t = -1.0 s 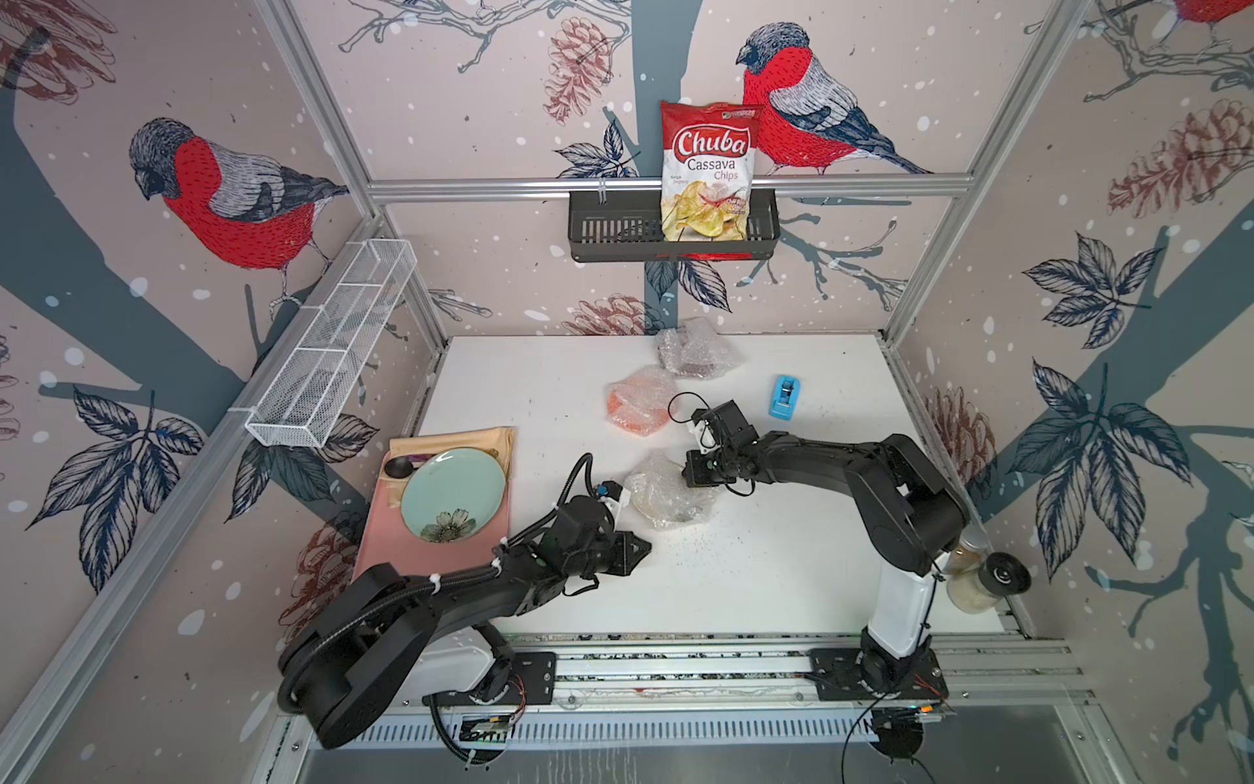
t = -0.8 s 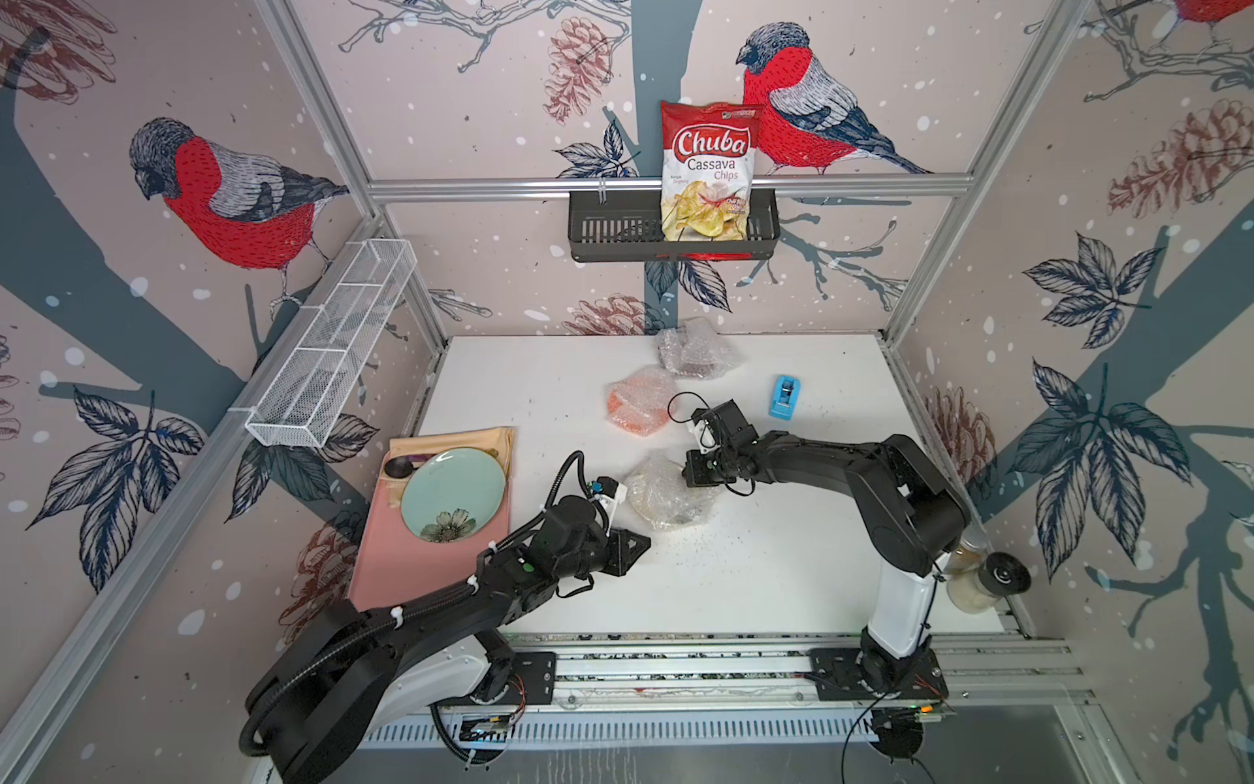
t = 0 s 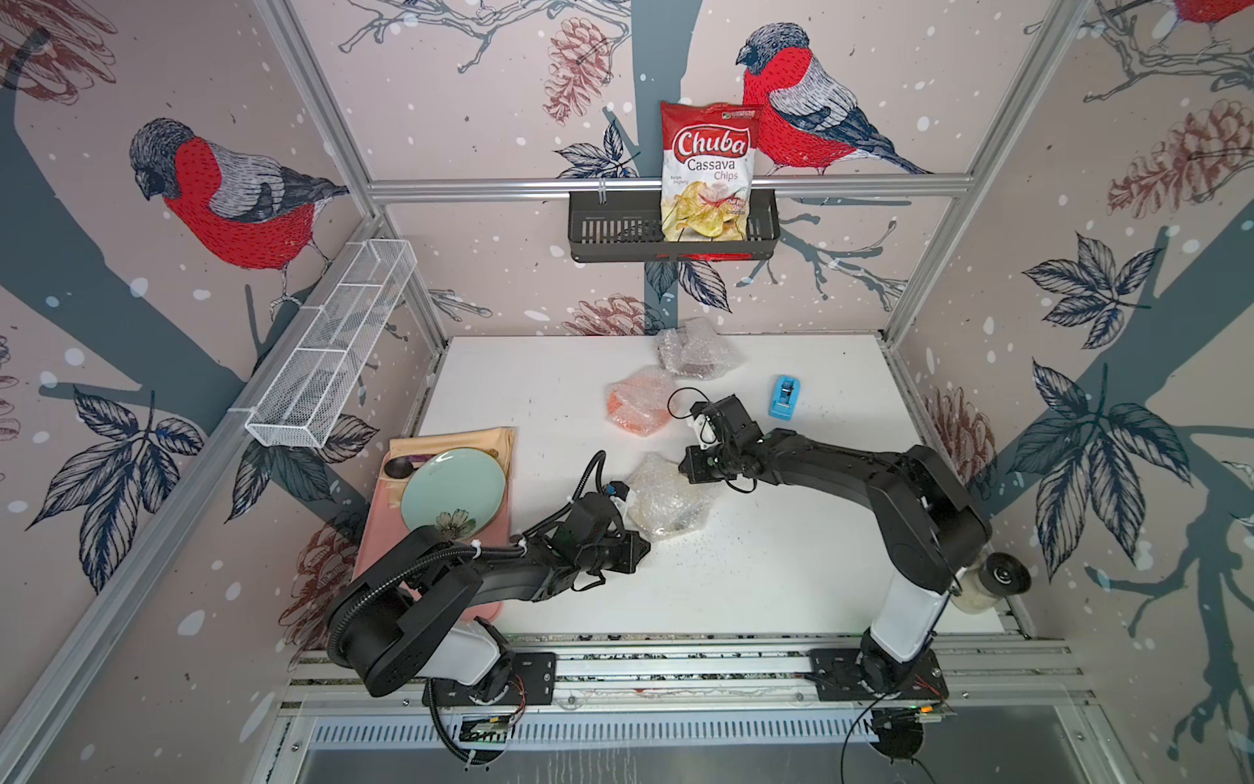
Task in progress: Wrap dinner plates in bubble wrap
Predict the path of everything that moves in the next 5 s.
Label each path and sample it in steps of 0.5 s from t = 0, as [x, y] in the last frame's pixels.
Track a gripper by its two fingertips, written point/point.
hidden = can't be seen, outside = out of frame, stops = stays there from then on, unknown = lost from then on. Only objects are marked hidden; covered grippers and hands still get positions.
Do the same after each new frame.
robot's left gripper: [647, 545]/[650, 546] [653, 546]/[657, 547] [656, 541]/[661, 541] [652, 515]/[661, 515] [586, 503]/[611, 494] [628, 450]/[664, 442] [649, 492]/[677, 486] [650, 507]/[661, 504] [640, 508]/[655, 506] [654, 544]/[664, 545] [663, 546]/[669, 546]
robot's right gripper: [678, 469]/[683, 469] [678, 481]/[681, 481] [682, 481]/[682, 481] [681, 479]/[682, 479] [688, 480]/[688, 480] [691, 475]/[694, 476] [699, 447]/[702, 447] [694, 456]/[696, 456] [691, 462]/[692, 462] [693, 476]/[693, 476] [689, 482]/[689, 483]

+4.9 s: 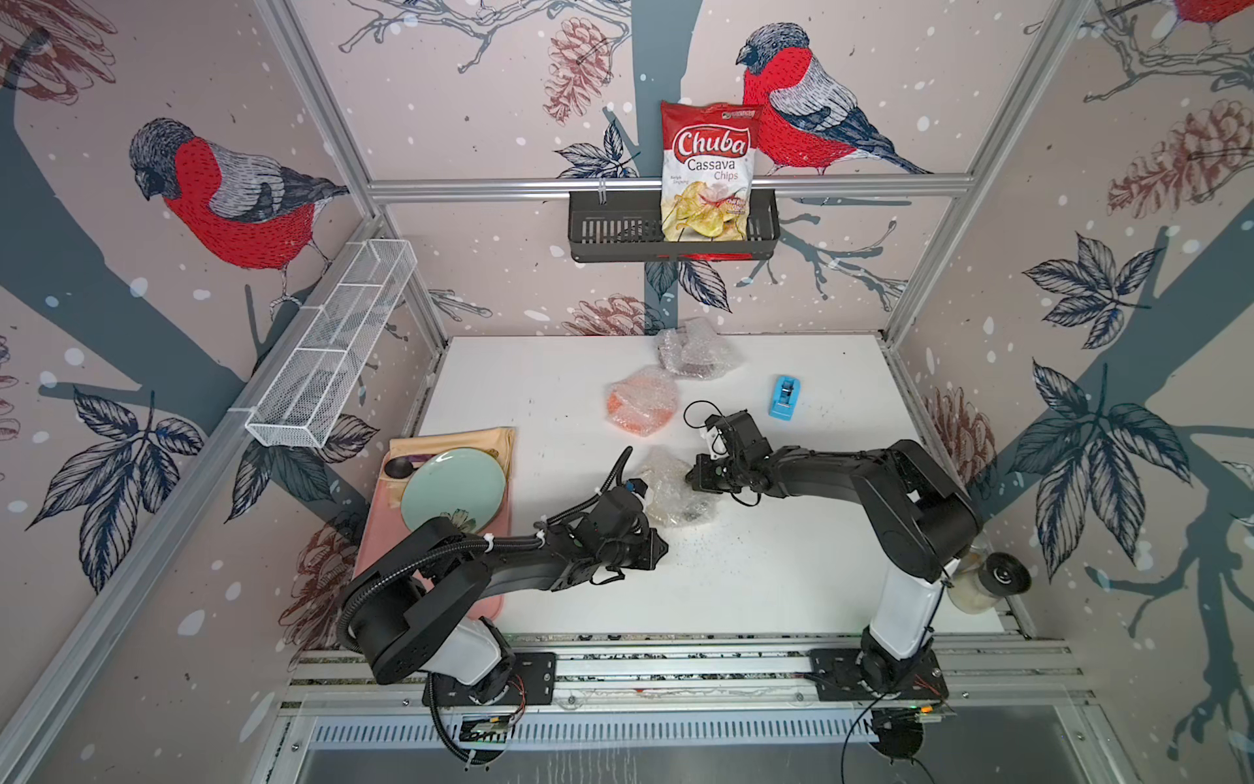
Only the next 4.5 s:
gray plate in bubble wrap: [698, 349] [698, 349] [698, 349] [698, 349] [699, 351] [699, 353] [710, 387] [714, 410] stops
robot's left gripper: [661, 547]/[668, 547] [661, 526]/[666, 527] [664, 508]/[669, 510] [640, 507]/[649, 508] [610, 497]/[635, 493] [594, 492]/[630, 482] [603, 496]/[641, 485] [591, 481]/[630, 466] [465, 477]/[508, 450] [449, 473]/[494, 453]
robot's right gripper: [689, 483]/[690, 483] [688, 483]/[689, 483] [685, 478]/[685, 478] [694, 427]/[705, 429] [710, 340]/[711, 340] [695, 357]/[695, 357] [722, 405]/[722, 405] [715, 398]/[730, 401] [844, 423]/[890, 445] [835, 437]/[880, 450]

